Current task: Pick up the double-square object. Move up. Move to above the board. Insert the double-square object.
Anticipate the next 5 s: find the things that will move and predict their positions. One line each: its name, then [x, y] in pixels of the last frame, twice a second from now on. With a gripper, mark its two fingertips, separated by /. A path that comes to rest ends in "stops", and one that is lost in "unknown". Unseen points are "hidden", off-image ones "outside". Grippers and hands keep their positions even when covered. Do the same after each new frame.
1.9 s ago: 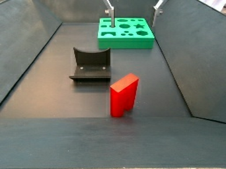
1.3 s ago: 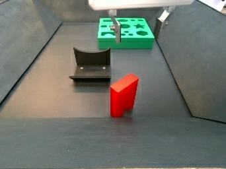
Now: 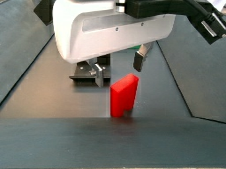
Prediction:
red double-square object: [124, 95] [124, 95] [124, 95] [125, 94] [124, 90] [124, 77] [124, 57] [124, 28] [126, 5] [127, 1] hidden
gripper: [103, 83]/[135, 71] [106, 94]/[134, 80] [116, 91]/[129, 85] [118, 90]/[130, 84] [116, 86]/[128, 80] [117, 69]/[131, 63] [114, 47]/[133, 42] [113, 5]/[137, 3] outside outside outside

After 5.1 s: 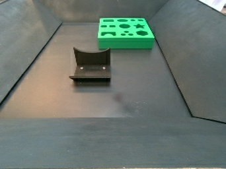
red double-square object: hidden hidden hidden hidden hidden hidden [115, 1] [110, 6] [108, 11] [110, 14] [110, 15]
gripper: outside outside outside outside outside outside outside outside [104, 4]/[112, 4] [104, 6]/[113, 6] [101, 7]/[110, 7]

